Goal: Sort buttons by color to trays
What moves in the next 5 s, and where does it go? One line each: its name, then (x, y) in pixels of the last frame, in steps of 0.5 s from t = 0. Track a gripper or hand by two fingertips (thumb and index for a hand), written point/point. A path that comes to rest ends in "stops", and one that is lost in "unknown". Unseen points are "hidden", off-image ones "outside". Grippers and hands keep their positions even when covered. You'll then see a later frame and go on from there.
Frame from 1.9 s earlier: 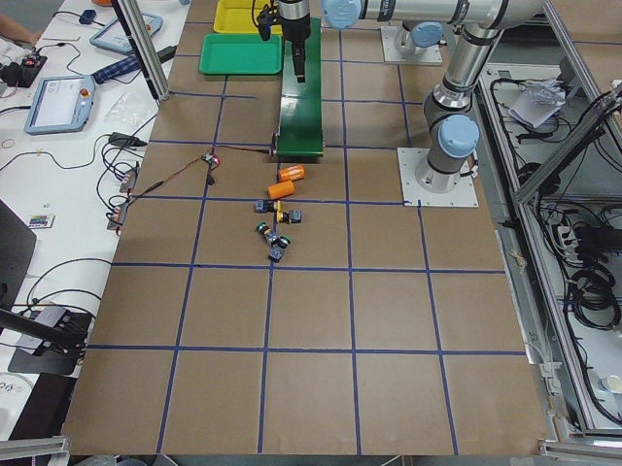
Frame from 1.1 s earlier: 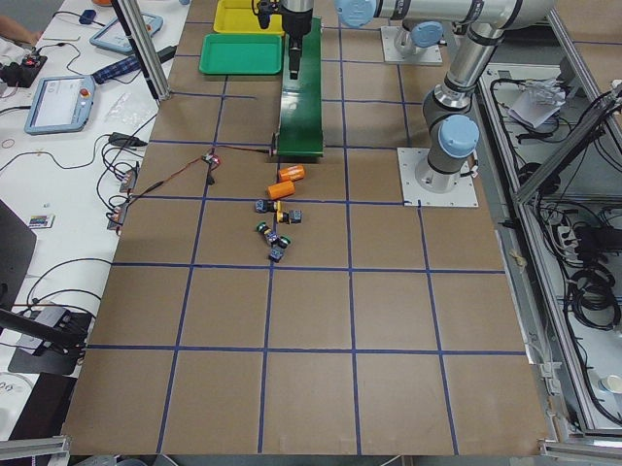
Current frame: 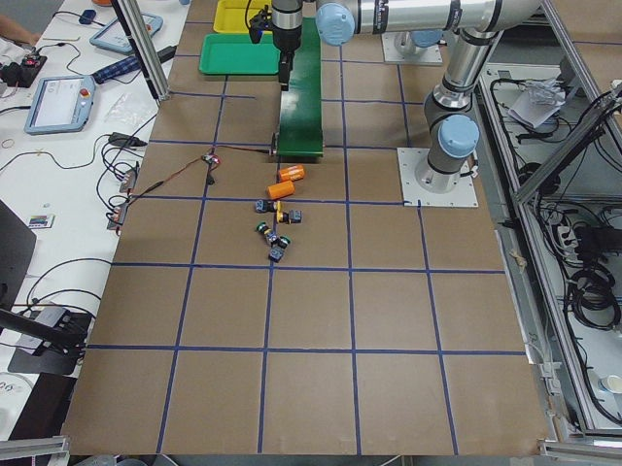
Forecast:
plain orange cylinder: (281, 189) (281, 189) (281, 189) (281, 189) (281, 189) (281, 189) (281, 189) (281, 189) (282, 189) (280, 177) (276, 155)
robot's left gripper: (285, 91)/(289, 72) (283, 89)/(289, 70) (289, 106)/(285, 86) (288, 128)/(278, 109) (285, 164)/(272, 145) (287, 178)/(273, 160) (293, 185)/(278, 168) (280, 198)/(267, 181) (278, 201)/(268, 184) (276, 199)/(271, 189) (268, 172)/(260, 163)

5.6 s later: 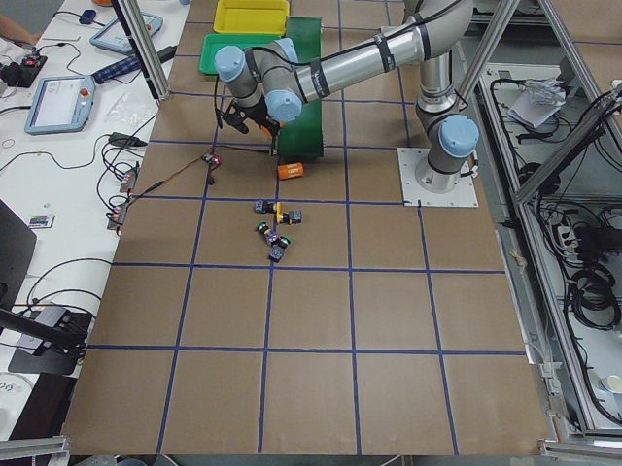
plain orange cylinder: (271, 126) (290, 125) (299, 130) hidden hidden (300, 118) (300, 116) (300, 113) (300, 110) (300, 107) (300, 104)
human hand: (39, 35)/(43, 34) (40, 29)/(44, 30) (49, 19)/(55, 20) (61, 15)/(69, 17) (71, 18)/(79, 22) (73, 19)/(82, 23) (73, 19)/(82, 23) (69, 20)/(78, 24) (62, 22)/(72, 25) (56, 21)/(63, 27) (51, 19)/(53, 29)
robot's left gripper: (287, 123)/(276, 119) (300, 130)/(288, 128) (302, 136)/(288, 133) (301, 135)/(280, 130) (289, 165)/(271, 152) (283, 185)/(273, 166) (283, 187)/(274, 166) (283, 186)/(275, 164) (284, 187)/(276, 166) (286, 190)/(278, 168) (287, 193)/(278, 171)

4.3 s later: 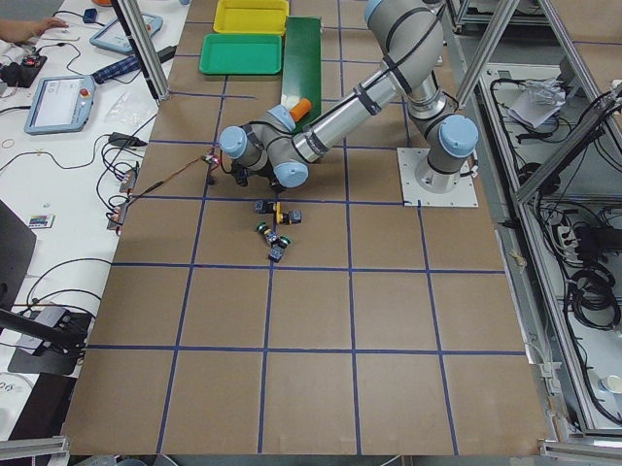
plain orange cylinder: (300, 109) (300, 105) (300, 102) (300, 99) (300, 95) (300, 91) (300, 88) (300, 84) (301, 80) (301, 76) (301, 74)
orange cylinder with white lettering: hidden hidden hidden hidden hidden hidden hidden (285, 155) (289, 137) hidden hidden
human hand: (59, 22)/(69, 25) (53, 20)/(57, 28) (53, 19)/(53, 30) (57, 21)/(56, 31) (58, 22)/(60, 31) (59, 23)/(61, 30) (59, 23)/(62, 30) (56, 24)/(60, 30) stops
robot's left gripper: (285, 188)/(277, 167) (287, 192)/(278, 170) (289, 192)/(280, 171) (292, 191)/(282, 169) (294, 188)/(285, 168) (293, 185)/(288, 173) (281, 180)/(275, 168) (288, 158)/(278, 150) (295, 138)/(284, 132) (299, 131)/(288, 126) (298, 133)/(279, 124)

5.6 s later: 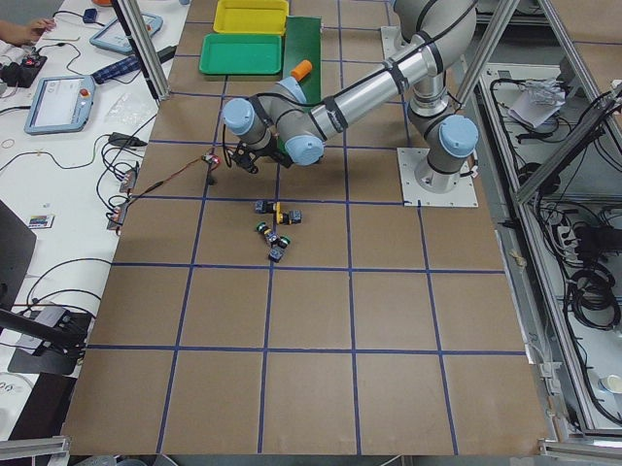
plain orange cylinder: (301, 70) (301, 66) (301, 63) (302, 60) (302, 56) (302, 54) (302, 51) (302, 48) (302, 45) (302, 42) (302, 39)
yellow push button: (267, 206) (267, 206) (267, 206) (267, 206) (267, 206) (267, 202) (271, 176) (282, 152) (294, 129) (296, 124) (296, 124)
human hand: (50, 22)/(55, 25) (45, 26)/(50, 28) (40, 29)/(45, 31) (39, 30)/(44, 32) (39, 30)/(44, 32) (39, 30)/(44, 32) (39, 30)/(44, 32) (39, 30)/(44, 32) (39, 30)/(44, 32) (47, 27)/(53, 29) (58, 22)/(66, 26)
robot's left gripper: (282, 178)/(263, 161) (266, 207)/(258, 184) (259, 215)/(260, 192) (260, 215)/(263, 194) (261, 214)/(263, 199) (261, 208)/(262, 198) (265, 179)/(263, 170) (279, 146)/(275, 137) (293, 135)/(287, 129) (298, 129)/(290, 127) (300, 130)/(285, 126)

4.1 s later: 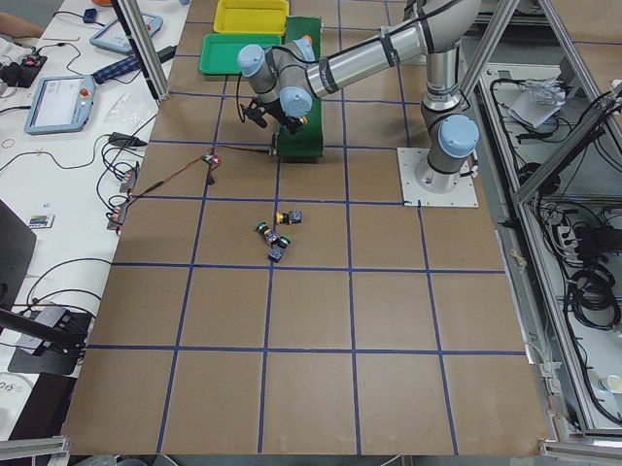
plain orange cylinder: (302, 45) (302, 42) (302, 39) (302, 36) (302, 33) (302, 31) (302, 29) (302, 27) (303, 24) (303, 21) (303, 18)
yellow push button: (296, 123) (296, 124) (296, 124) hidden hidden hidden (298, 108) (298, 107) hidden hidden hidden
yellow push button: (289, 217) (289, 217) (289, 217) (289, 217) (289, 217) (289, 217) (289, 217) (288, 213) (286, 189) (283, 165) (281, 142)
human hand: (39, 30)/(44, 32) (49, 26)/(56, 29) (59, 21)/(68, 25) (55, 21)/(61, 25) (53, 22)/(60, 27) stops
robot's left gripper: (295, 132)/(288, 128) (299, 130)/(290, 127) (300, 131)/(282, 126) (292, 156)/(273, 145) (291, 208)/(278, 189) (293, 228)/(288, 205) (293, 230)/(289, 206) (294, 229)/(291, 207) (290, 223)/(288, 212) (285, 194)/(280, 185) (288, 145)/(280, 139)

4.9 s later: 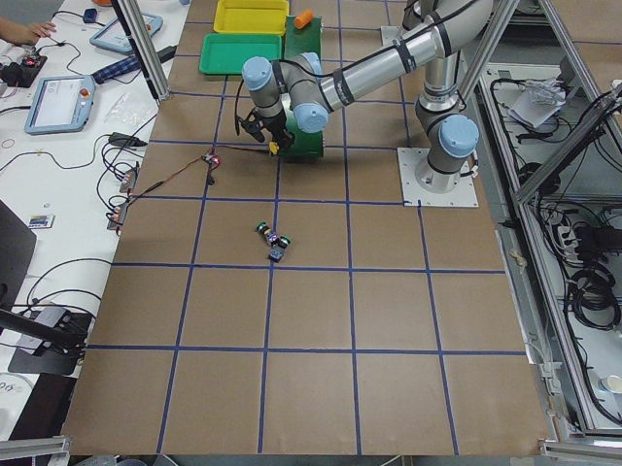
plain orange cylinder: (303, 18) (303, 16) (303, 13) (303, 11) (302, 8) (312, 6) (322, 4) (329, 2) stops
orange cylinder with white lettering: hidden hidden hidden hidden (301, 50) (302, 48) (302, 45) (302, 42) (302, 39) stops
yellow push button: hidden hidden hidden hidden (299, 82) (299, 79) (299, 76) (299, 73) (299, 70) (299, 67) (299, 64)
yellow push button: (281, 144) (285, 130) (289, 117) hidden hidden hidden (290, 100) (290, 98) hidden hidden hidden
green push button: (267, 233) (267, 233) (267, 233) (267, 233) (267, 233) (267, 233) (267, 233) (267, 233) (270, 219) (276, 196) (281, 173)
human hand: (50, 26)/(56, 29) (51, 16)/(56, 20) (52, 7)/(56, 11) (47, 15)/(51, 18) (40, 28)/(45, 30) stops
robot's left gripper: (287, 150)/(280, 144) (292, 120)/(284, 116) (298, 115)/(286, 110) (292, 128)/(272, 116) (278, 189)/(265, 167) (269, 234)/(270, 209) (262, 246)/(274, 223) (260, 250)/(276, 230) (264, 245)/(272, 235) (266, 222)/(271, 215) (276, 178)/(283, 172)
robot's right gripper: outside outside outside outside outside outside outside outside (299, 8)/outside (300, 18)/(304, 5) (308, 32)/(304, 23)

